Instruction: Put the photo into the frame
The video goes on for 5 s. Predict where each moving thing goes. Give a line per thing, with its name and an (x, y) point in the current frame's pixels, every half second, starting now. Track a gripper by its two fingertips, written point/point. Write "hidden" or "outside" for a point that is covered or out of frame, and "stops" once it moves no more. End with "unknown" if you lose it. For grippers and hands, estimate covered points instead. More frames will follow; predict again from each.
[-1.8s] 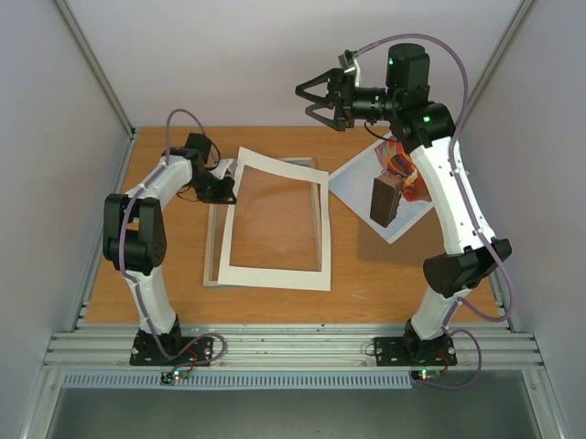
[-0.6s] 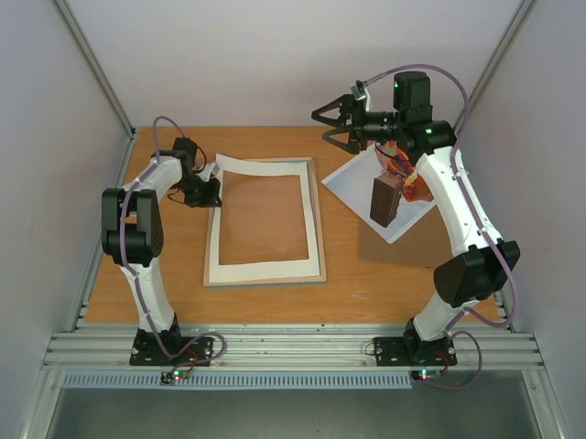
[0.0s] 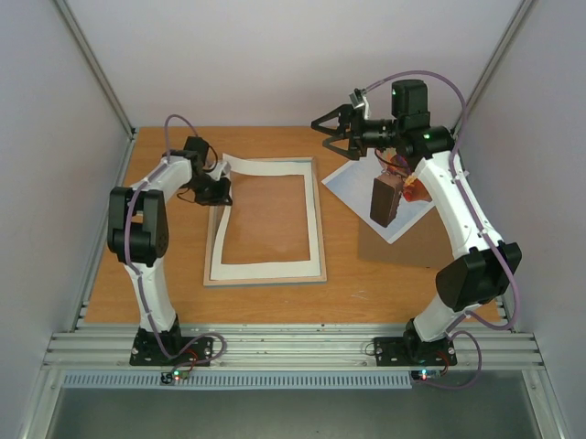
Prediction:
hot air balloon photo: (396, 181) (396, 181) (396, 181) (396, 181) (396, 181) (396, 181) (399, 180) (396, 180) (389, 181) (383, 188) (379, 205)
robot's left gripper: (234, 203)/(234, 203) (218, 202)/(235, 201) (198, 184)/(227, 190) (211, 173)/(241, 184) (209, 173)/(239, 182) (206, 175)/(236, 182) (202, 175)/(232, 180) (204, 175)/(234, 180) (209, 170)/(238, 176) (243, 157)/(261, 173) (294, 171)/(301, 199)
robot's right gripper: (312, 135)/(323, 136) (314, 140)/(326, 137) (326, 173)/(343, 155) (357, 202)/(369, 183) (341, 204)/(348, 186) (336, 204)/(338, 187) (336, 191)/(336, 180) (342, 189)/(342, 189) (340, 166)/(340, 166) (349, 169)/(349, 169) (360, 188)/(360, 188)

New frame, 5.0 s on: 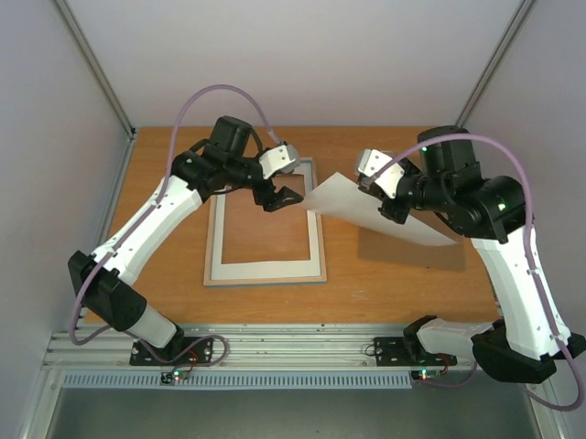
hot air balloon photo: (378, 206) (366, 215) (351, 198) (324, 204) (294, 213) (274, 217) (270, 217) (267, 215) stops
robot's left gripper: (296, 172)/(303, 200) (315, 199)/(316, 207) (310, 205)/(310, 205) (285, 194)/(285, 194) (256, 202)/(256, 202) (237, 205)/(237, 205) (233, 205)/(233, 205) (232, 198)/(232, 198) (233, 204)/(235, 204) (205, 196)/(233, 201) (208, 181)/(237, 192)
robot's right gripper: (361, 188)/(361, 188) (370, 189)/(370, 189) (373, 180)/(391, 132) (379, 157)/(406, 113) (375, 190)/(395, 152) (368, 197)/(388, 161) (364, 197)/(385, 161) (362, 197)/(383, 162) (361, 197)/(381, 161) (357, 198)/(377, 164) (379, 198)/(401, 178)

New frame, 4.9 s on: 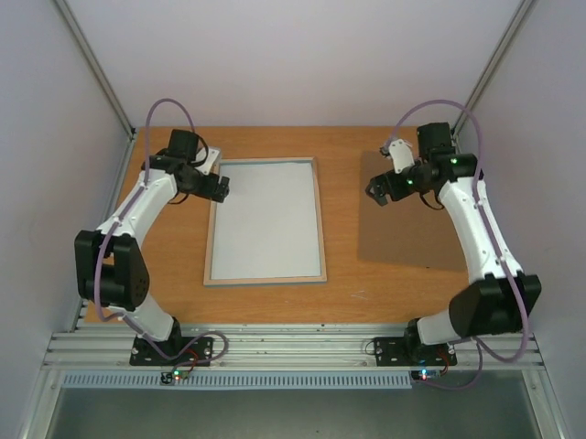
hot air balloon photo: (266, 219) (266, 219) (266, 219) (252, 220) (243, 220) (243, 220) (242, 220) (239, 220) stops
wooden picture frame: (265, 220) (265, 220) (265, 220) (251, 221) (241, 221) stops
brown backing board: (409, 209) (409, 209) (409, 209) (395, 206) (378, 201) (373, 200) (373, 204) (345, 209) (333, 211) (337, 200) (338, 187)
robot's left gripper: (203, 183)/(232, 193) (303, 181)/(326, 199) (343, 206)/(365, 221) (312, 208)/(337, 218) (318, 204)/(341, 206) (323, 206)/(343, 204) (328, 216)/(342, 213) (312, 217)/(326, 214) (285, 230)/(302, 227) (291, 215)/(296, 213) (311, 187)/(311, 186)
robot's right gripper: (371, 198)/(393, 173) (428, 202)/(452, 197) (450, 210)/(472, 211) (433, 214)/(450, 215) (403, 217)/(419, 214) (418, 215)/(435, 219) (409, 213)/(423, 218) (391, 214)/(404, 218) (370, 220)/(381, 225) stops

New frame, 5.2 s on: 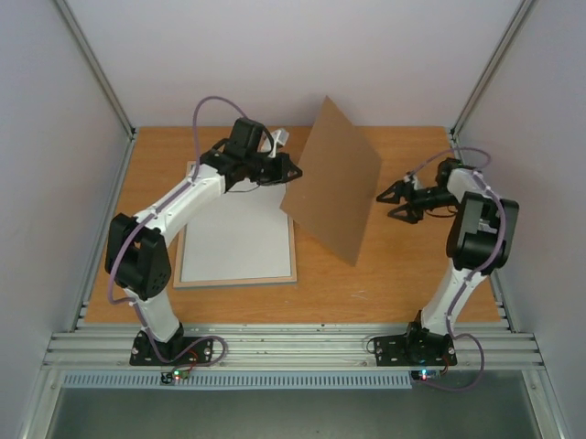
brown backing board: (336, 182) (331, 124) (306, 154) (309, 163) (307, 191) (315, 192) (323, 190) (303, 215) (305, 241) (305, 243) (297, 236)
robot's left gripper: (303, 174)/(304, 174) (305, 123)/(306, 123) (295, 144)/(296, 144) (304, 153)/(304, 154) (317, 182)/(318, 182) (312, 195)/(312, 197) (243, 144)/(269, 179) (225, 160)/(243, 161) (243, 179)/(248, 170) (257, 192)/(259, 184) (256, 183)/(256, 183)
robot's right gripper: (378, 204)/(389, 210) (432, 164)/(444, 172) (444, 146)/(455, 154) (389, 171)/(410, 131) (359, 196)/(353, 160) (351, 195)/(351, 195) (356, 186)/(355, 186) (348, 218)/(348, 218) (356, 244)/(356, 244) (356, 245)/(356, 245) (356, 239)/(355, 234)

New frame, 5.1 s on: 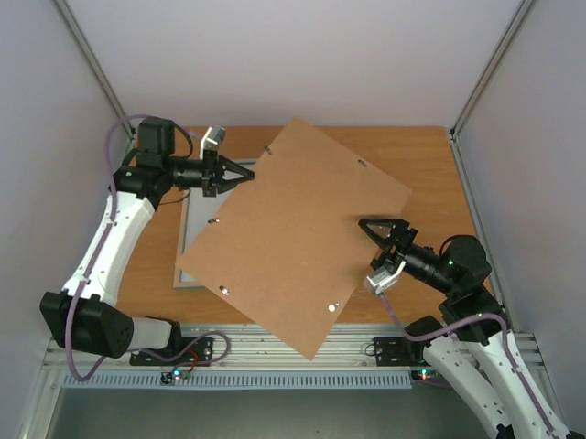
brown backing board: (296, 235) (250, 172) (268, 180) (274, 169) (275, 186) (277, 205) (280, 214) (283, 220) (288, 221) (293, 221) (294, 225)
robot's left gripper: (253, 177)/(253, 177) (219, 137)/(219, 137) (226, 145)/(226, 145) (225, 137)/(225, 137) (218, 149)/(219, 149) (185, 179)/(202, 171) (170, 206)/(189, 200) (178, 213)/(192, 210) (203, 215)/(211, 215) (169, 194)/(183, 192) (196, 207)/(204, 206)
robot's right gripper: (358, 235)/(356, 228) (361, 222)/(362, 188) (340, 210)/(354, 193) (328, 189)/(336, 190) (320, 176)/(320, 176) (319, 192)/(319, 192) (322, 197)/(322, 197) (322, 205)/(322, 205) (330, 207)/(330, 207) stops

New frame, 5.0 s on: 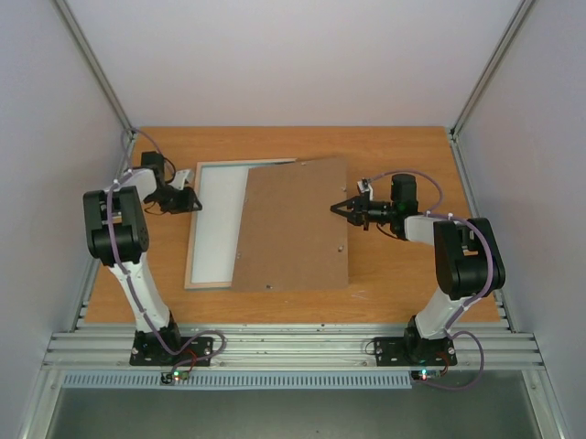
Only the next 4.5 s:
hot air balloon photo: (247, 222) (275, 239) (279, 246) (278, 245) (277, 238) (279, 240) (279, 240) (292, 234) (303, 230) (304, 233)
wooden picture frame: (246, 224) (275, 239) (279, 247) (278, 246) (277, 239) (279, 241) (279, 241) (292, 235) (303, 231) (304, 234)
brown backing board: (294, 225) (294, 230) (293, 234) (291, 236) (288, 230) (292, 230) (296, 231) (300, 226) (305, 223) (308, 226)
robot's left gripper: (198, 207)/(205, 207) (229, 216)/(233, 216) (230, 223)/(236, 221) (214, 227)/(221, 223) (224, 229)/(226, 227) (227, 228)/(229, 227) (227, 229)/(229, 227) (243, 233)/(246, 231) (249, 236)/(252, 233) (249, 236)/(252, 234)
robot's right gripper: (332, 210)/(332, 210) (332, 214)/(332, 214) (332, 217)/(332, 217) (328, 224)/(328, 224) (324, 213)/(324, 213) (328, 215)/(328, 215) (334, 217)/(334, 217) (335, 206)/(335, 206) (340, 205)/(340, 205) (346, 209)/(346, 209)

